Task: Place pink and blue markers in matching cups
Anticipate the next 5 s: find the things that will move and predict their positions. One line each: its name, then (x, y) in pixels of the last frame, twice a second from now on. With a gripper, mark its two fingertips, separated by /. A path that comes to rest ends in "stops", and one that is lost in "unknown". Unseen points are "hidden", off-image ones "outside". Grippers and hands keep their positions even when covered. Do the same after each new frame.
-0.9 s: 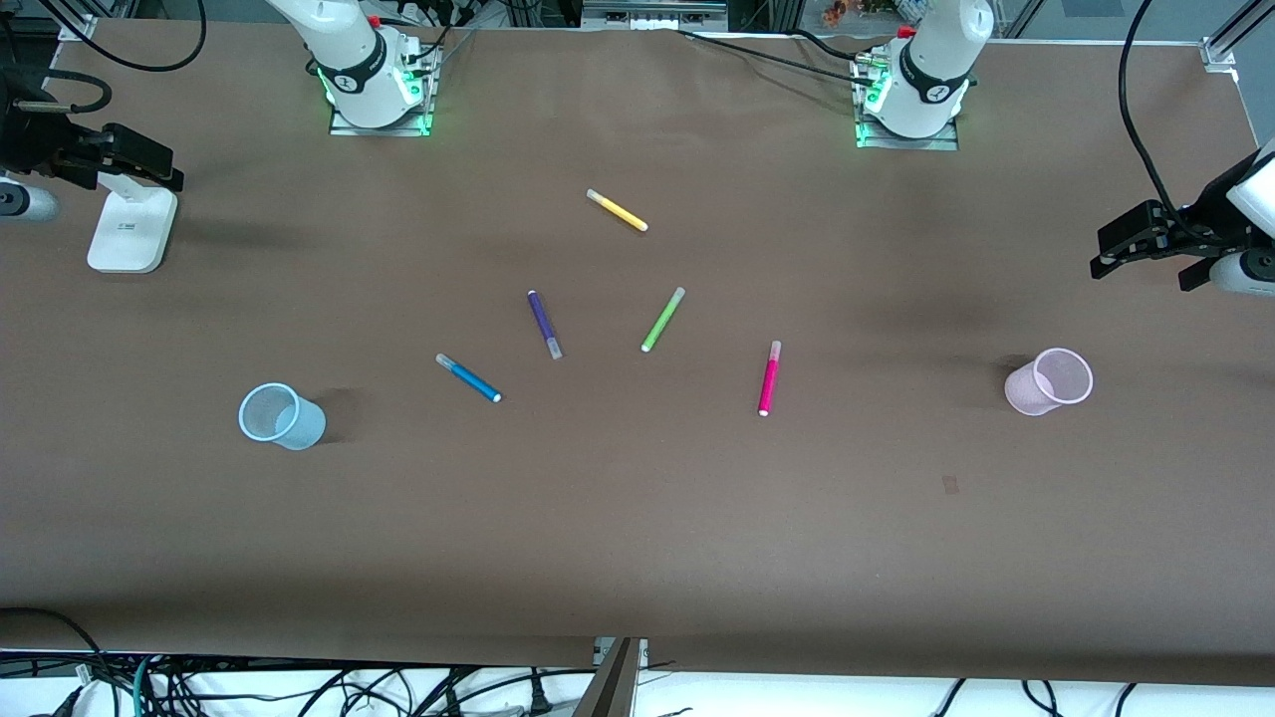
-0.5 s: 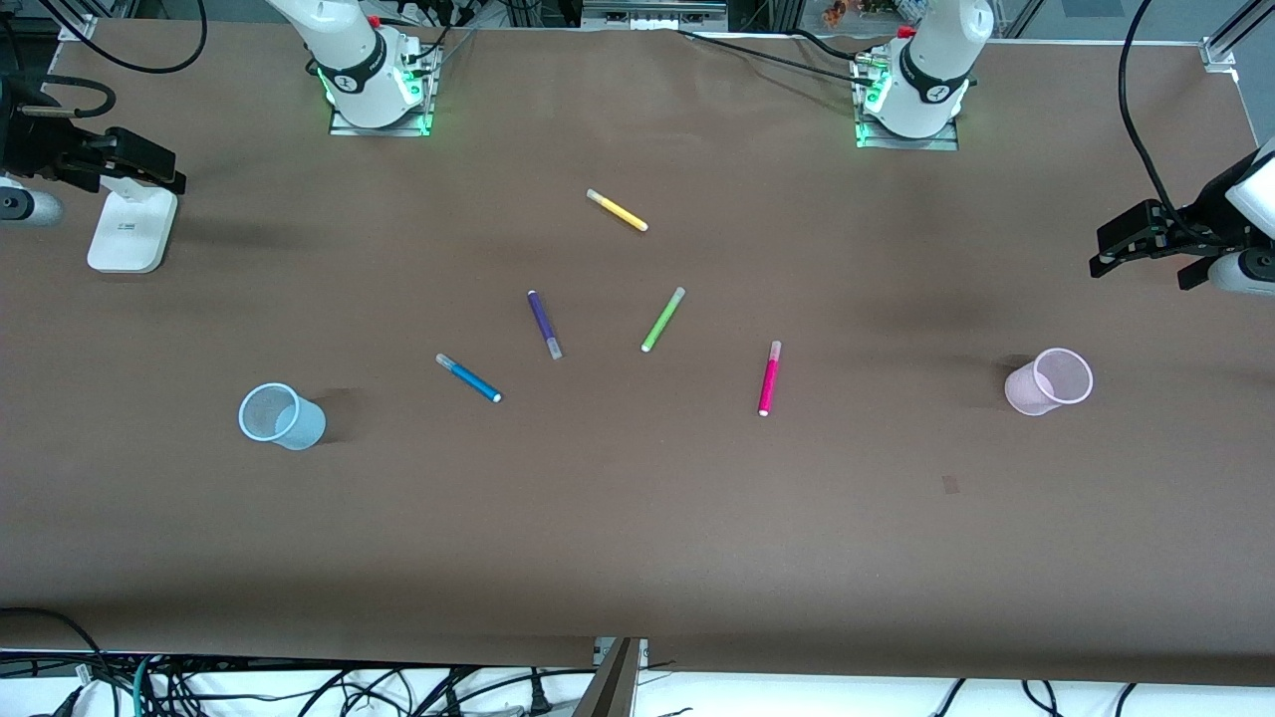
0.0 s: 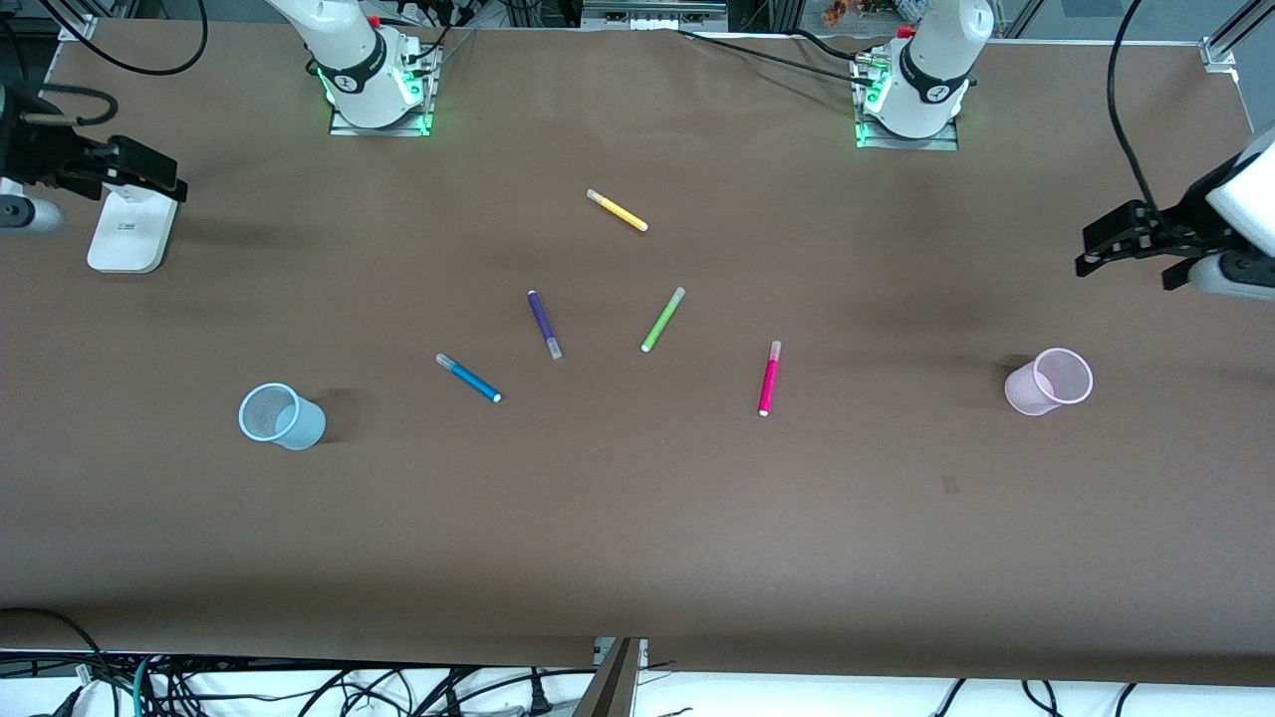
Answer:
blue marker: (468, 376) (468, 376) (468, 376) (468, 376) (468, 376) (468, 376) (468, 376) (468, 376) (463, 378) (404, 386) (289, 394)
pink marker: (769, 378) (769, 378) (769, 378) (769, 378) (769, 378) (779, 377) (825, 372) (921, 365) (1018, 361) hidden hidden
robot's left gripper: (1078, 269)/(1158, 281) (934, 323)/(1002, 331) (821, 348)/(878, 355) (768, 353)/(820, 359) (757, 357)/(797, 360) (762, 361)/(786, 363) (788, 369)/(798, 369) (916, 328)/(927, 331) (1100, 310)/(1111, 317) (1132, 326)/(1142, 334) (1123, 334)/(1132, 342)
robot's right gripper: (105, 194)/(183, 196) (188, 257)/(258, 253) (309, 347)/(370, 332) (385, 376)/(435, 348) (425, 387)/(470, 357) (433, 398)/(477, 369) (436, 398)/(477, 370) (442, 395)/(474, 372) (457, 386)/(465, 380) (396, 395)/(403, 388) (259, 398)/(266, 389)

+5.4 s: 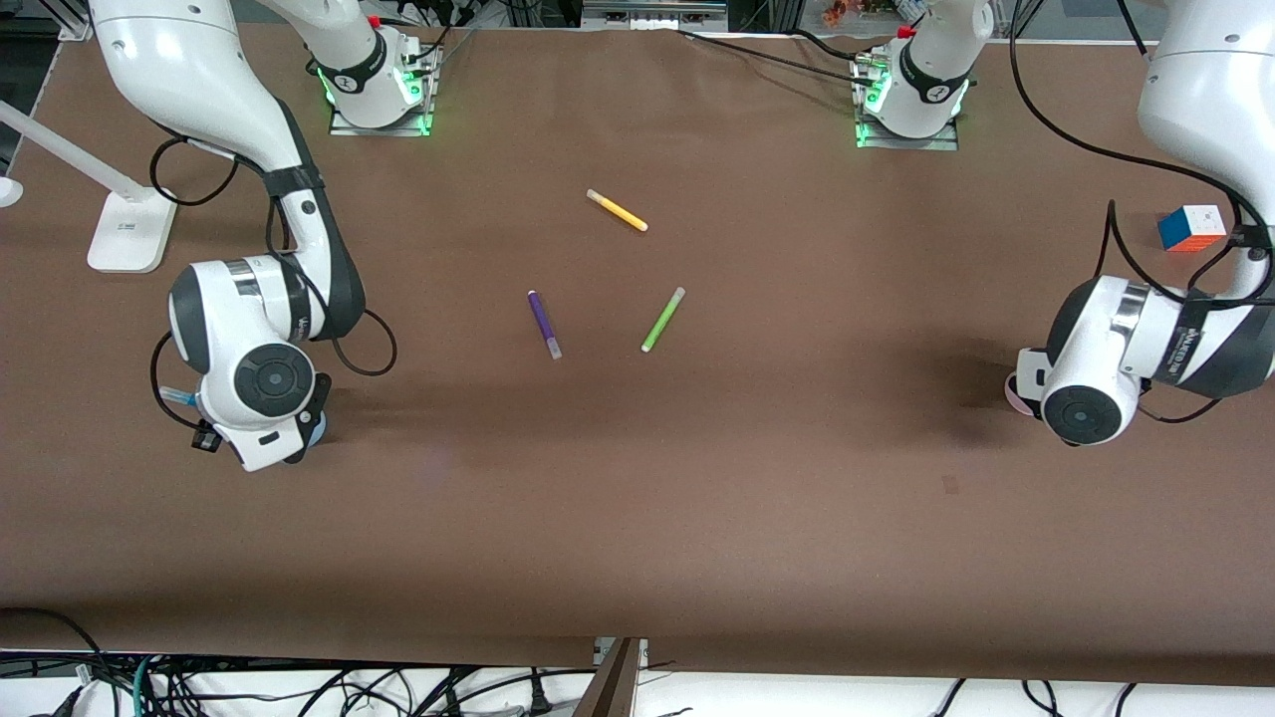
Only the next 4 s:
blue marker: (201, 400) (202, 405) (220, 408) (247, 412) hidden hidden (263, 416) stops
robot's left gripper: (1107, 340)/(1116, 348) (1087, 339)/(1120, 368) (1031, 342)/(1098, 376) (1021, 346)/(1096, 362) (1018, 319)/(1099, 328) (1031, 287)/(1111, 296) (1037, 265)/(1116, 276) (1050, 265)/(1129, 276) (1049, 265)/(1129, 275)
robot's right gripper: (211, 412)/(216, 402) (211, 415)/(214, 405) (248, 416)/(249, 407) (245, 419)/(247, 404) (241, 443)/(250, 388) (215, 427)/(251, 369) (175, 360)/(246, 326) (138, 260)/(220, 249) (42, 205)/(130, 193)

